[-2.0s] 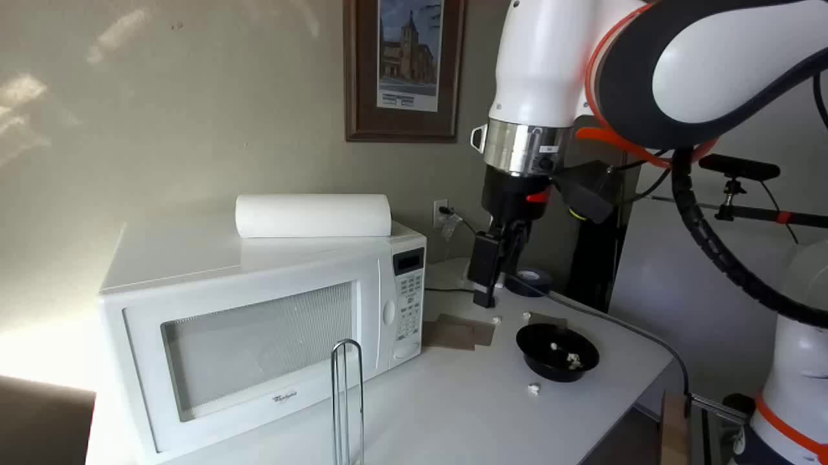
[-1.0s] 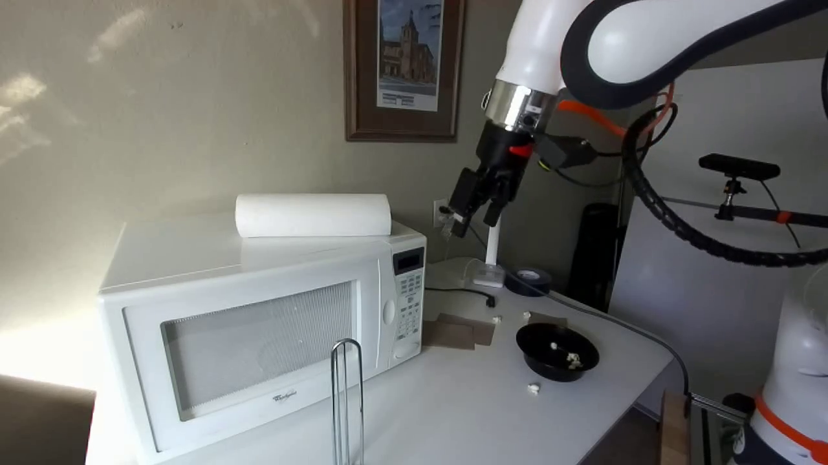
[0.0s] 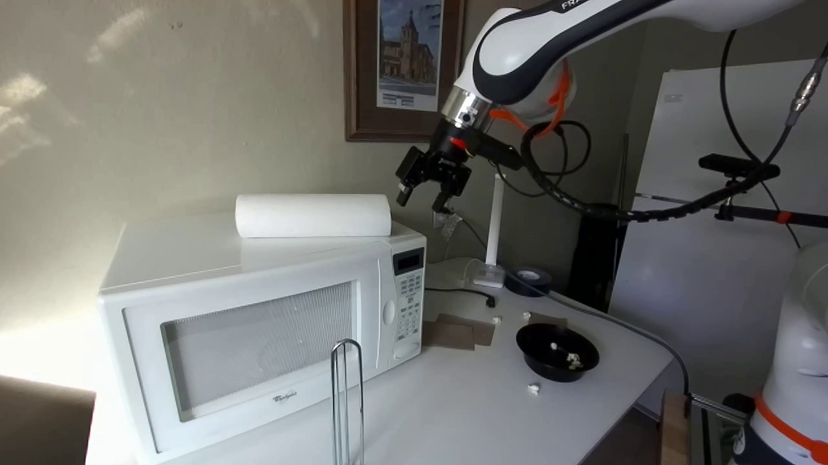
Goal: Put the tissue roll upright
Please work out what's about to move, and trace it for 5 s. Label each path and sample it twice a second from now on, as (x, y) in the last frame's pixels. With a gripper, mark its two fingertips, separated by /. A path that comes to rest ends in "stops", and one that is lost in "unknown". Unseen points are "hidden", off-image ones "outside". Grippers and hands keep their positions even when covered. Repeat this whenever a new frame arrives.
white paper towel roll: (313, 216) (313, 216) (313, 216) (313, 216) (313, 216) (311, 216) (309, 215) (313, 212) (327, 204) (342, 197) (358, 189)
gripper: (435, 211)/(403, 206) (432, 210)/(399, 203) (423, 209)/(392, 191) (407, 207)/(380, 182) (398, 216)/(373, 191) (385, 213)/(365, 191) (377, 208)/(370, 200) (377, 201)/(371, 194) (388, 180)/(380, 175) (406, 157)/(398, 153) (413, 142)/(405, 139)

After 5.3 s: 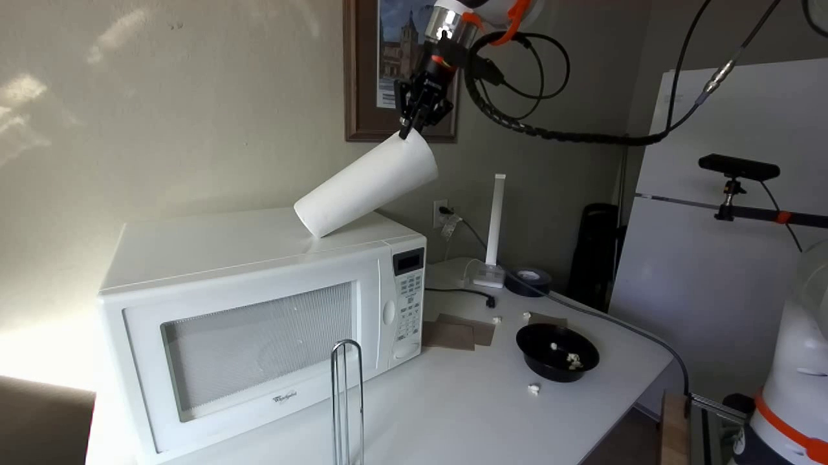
white paper towel roll: (366, 185) (381, 176) (395, 169) (397, 162) (393, 158) (394, 160) (393, 162) (389, 162) stops
gripper: (413, 141)/(404, 139) (422, 112)/(413, 111) (418, 103)/(410, 104) (406, 99)/(399, 101) (401, 94)/(395, 97) (396, 96)/(391, 99) (391, 94)/(382, 100) (393, 76)/(375, 87) (393, 63)/(374, 73) (393, 32)/(372, 30) (422, 38)/(403, 29)

